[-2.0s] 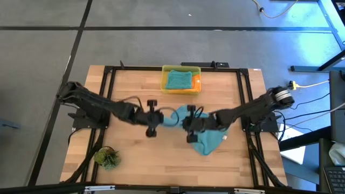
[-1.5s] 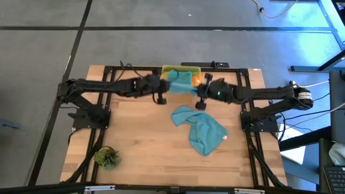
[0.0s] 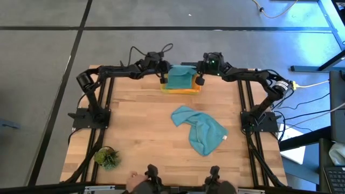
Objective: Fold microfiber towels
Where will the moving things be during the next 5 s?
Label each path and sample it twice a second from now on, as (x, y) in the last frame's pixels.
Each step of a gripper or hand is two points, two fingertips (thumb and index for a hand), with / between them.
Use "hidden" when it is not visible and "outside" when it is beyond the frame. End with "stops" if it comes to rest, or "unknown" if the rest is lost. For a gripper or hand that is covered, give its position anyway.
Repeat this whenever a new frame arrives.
folded light blue towel: (182, 70) (182, 74) (182, 67) (183, 60) (184, 70) (183, 76) (182, 79) stops
hand on the left: (147, 177)/(134, 172) (149, 186)/(135, 181) (146, 174)/(132, 169) (145, 168)/(133, 164) (149, 179)/(134, 174) (149, 187)/(133, 182) (146, 188)/(128, 186) outside outside outside outside
hand on the right: (215, 182)/(222, 180) (216, 192)/(225, 190) (216, 179)/(224, 177) (217, 173)/(225, 170) (217, 182)/(229, 181) outside outside outside outside outside outside
robot's left gripper: (172, 65)/(172, 65) (173, 77)/(173, 77) (173, 62)/(173, 62) (173, 55)/(173, 55) (173, 69)/(173, 69) (171, 82)/(171, 83) (169, 81)/(169, 85) (176, 94)/(176, 98) (176, 117)/(176, 120) (173, 130)/(173, 133) (180, 130)/(180, 133)
robot's right gripper: (192, 67)/(192, 66) (190, 80)/(190, 80) (191, 64)/(191, 64) (193, 56)/(194, 56) (193, 72)/(193, 72) (191, 87)/(191, 85) (193, 89)/(193, 83) (197, 86)/(197, 79) (200, 103)/(199, 97) (200, 121)/(199, 115) (200, 126)/(200, 118)

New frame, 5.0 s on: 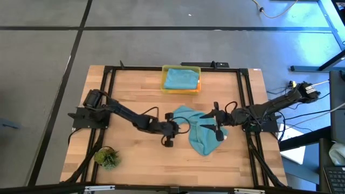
teal towel with white tag: (202, 129) (202, 129) (202, 129) (201, 128) (201, 128) (201, 129) (201, 129) (201, 129) (200, 129) (197, 126) (192, 119)
robot's left gripper: (180, 130)/(180, 133) (177, 122)/(176, 129) (178, 120)/(175, 126) (176, 123)/(176, 123) (177, 113)/(177, 113) (177, 107)/(177, 107) (176, 108)/(176, 108) (175, 109)/(175, 109) (175, 110)/(175, 110) (175, 108)/(175, 108) (167, 93)/(167, 93)
robot's right gripper: (200, 126)/(200, 118) (200, 125)/(200, 118) (200, 125)/(200, 118) (200, 125)/(200, 118) (201, 129)/(200, 122) (200, 126)/(200, 119) (213, 124)/(215, 120) (219, 124)/(221, 120) (218, 126)/(219, 124) (214, 122)/(214, 122) (212, 100)/(212, 100)

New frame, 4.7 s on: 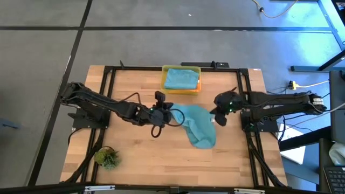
teal towel with white tag: (196, 124) (190, 115) (184, 106) (182, 97) (185, 95) (180, 122) (177, 139) (179, 140) (181, 140) stops
robot's left gripper: (173, 104)/(173, 104) (162, 85)/(162, 85) (158, 88)/(158, 88) (154, 89)/(154, 89) (154, 86)/(154, 86) (150, 119)/(150, 119) (147, 158)/(147, 158) (147, 138)/(147, 138) (145, 120)/(145, 120) (153, 123)/(154, 125) (154, 137)/(155, 141)
robot's right gripper: (210, 114)/(210, 114) (215, 91)/(215, 91) (218, 88)/(218, 88) (217, 90)/(217, 90) (217, 89)/(217, 89) (215, 113)/(215, 113) (213, 148)/(213, 148) (210, 140)/(210, 140) (211, 124)/(211, 124) (208, 122)/(209, 117) (206, 141)/(205, 136)

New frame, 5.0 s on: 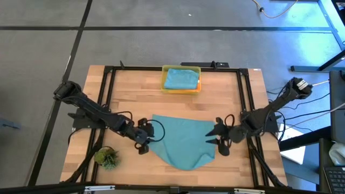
robot's left gripper: (154, 137)/(155, 141) (157, 141)/(157, 145) (155, 146)/(155, 150) (159, 142)/(160, 145) (160, 143)/(160, 147) (160, 143)/(160, 146) (161, 146)/(161, 146) (162, 147)/(162, 147) (165, 151)/(165, 152) (160, 153)/(159, 157) (158, 157)/(156, 160)
robot's right gripper: (206, 141)/(205, 136) (205, 155)/(204, 149) (204, 156)/(204, 150) (205, 158)/(204, 153) (207, 159)/(207, 154) (207, 159)/(207, 154) (207, 159)/(207, 154) (210, 164)/(209, 157) stops

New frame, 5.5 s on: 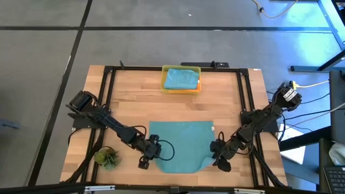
teal towel with white tag: (181, 146) (181, 146) (181, 147) (181, 147) (181, 142) (181, 134) stops
robot's left gripper: (158, 157)/(157, 158) (158, 156)/(158, 156) (158, 156)/(158, 156) (159, 156)/(159, 156) (155, 147)/(155, 147) (149, 126)/(149, 126) (151, 119)/(151, 119) (150, 121)/(150, 122) (158, 117)/(159, 121) (166, 133)/(166, 137) (167, 141)/(167, 145)
robot's right gripper: (213, 165)/(213, 159) (212, 168)/(211, 161) (209, 171)/(208, 167) (205, 168)/(205, 166) (206, 156)/(206, 156) (210, 136)/(210, 136) (208, 127)/(208, 127) (209, 125)/(209, 125) (208, 126)/(210, 122) (204, 125)/(206, 120) (204, 125)/(204, 125)

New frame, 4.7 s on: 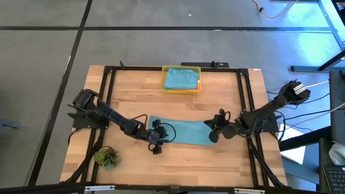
teal towel with white tag: (181, 131) (180, 132) (180, 133) (180, 132) (180, 129) (179, 124) (177, 123) (177, 123) (177, 123) (177, 123) (176, 127)
robot's left gripper: (169, 136)/(169, 140) (166, 143)/(165, 147) (167, 143)/(166, 147) (164, 139)/(164, 143) (153, 132)/(154, 136) (153, 115)/(153, 119) (181, 142)/(181, 146) (200, 141)/(198, 148) (199, 139)/(197, 146) (198, 145)/(198, 146) (193, 154)/(193, 154)
robot's right gripper: (204, 123)/(204, 122) (204, 124)/(204, 124) (203, 124)/(203, 124) (202, 135)/(202, 134) (207, 136)/(207, 136) (207, 144)/(207, 144) (204, 135)/(204, 134) (204, 132)/(204, 131) (204, 131)/(204, 130) (203, 131)/(204, 130) (205, 144)/(205, 140)

